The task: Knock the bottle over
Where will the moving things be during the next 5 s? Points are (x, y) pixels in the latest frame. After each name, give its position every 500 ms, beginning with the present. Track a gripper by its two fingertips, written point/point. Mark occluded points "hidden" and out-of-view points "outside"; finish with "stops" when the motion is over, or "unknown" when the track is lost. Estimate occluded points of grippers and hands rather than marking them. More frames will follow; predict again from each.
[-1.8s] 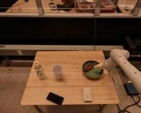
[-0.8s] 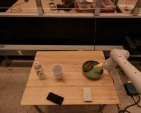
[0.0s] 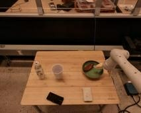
robot's right gripper: (107, 75)/(95, 69) (107, 75)/(95, 69) (107, 74)/(94, 68) (92, 59)/(79, 57) (77, 53)/(65, 50) (76, 53)/(63, 50) (74, 53)/(62, 49) (56, 53)/(43, 52) (46, 53)/(33, 54) (35, 60)/(26, 62) (33, 61)/(26, 63)

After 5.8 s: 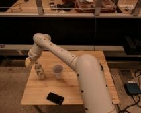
small white labeled bottle: (40, 71) (43, 71) (45, 71) stops
robot's right gripper: (31, 65)/(25, 68) (37, 66)/(31, 69) (45, 70)/(38, 73) (46, 70)/(39, 74) (46, 70)/(39, 74) (46, 70)/(39, 74) (44, 64)/(37, 67) (43, 62)/(36, 65) (47, 53)/(40, 57) (48, 47)/(42, 52) (49, 49)/(42, 54)

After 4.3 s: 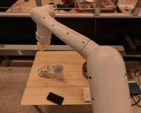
small white labeled bottle: (45, 71) (45, 71) (45, 71) (45, 71) (45, 71) (45, 75) (45, 76) stops
robot's right gripper: (48, 48)/(41, 53) (49, 49)/(42, 54) (49, 51)/(43, 56) (49, 60)/(48, 60) (49, 61)/(48, 61) (47, 65)/(46, 65) (44, 68)/(43, 69) (52, 72)/(52, 73) (55, 66)/(54, 67) (54, 64)/(53, 64) (47, 62)/(46, 63)

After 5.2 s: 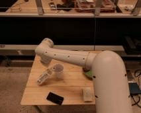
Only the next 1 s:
small white labeled bottle: (45, 77) (47, 82) (55, 89)
robot's right gripper: (47, 65)/(47, 66) (47, 71)/(46, 72) (62, 80)/(62, 81)

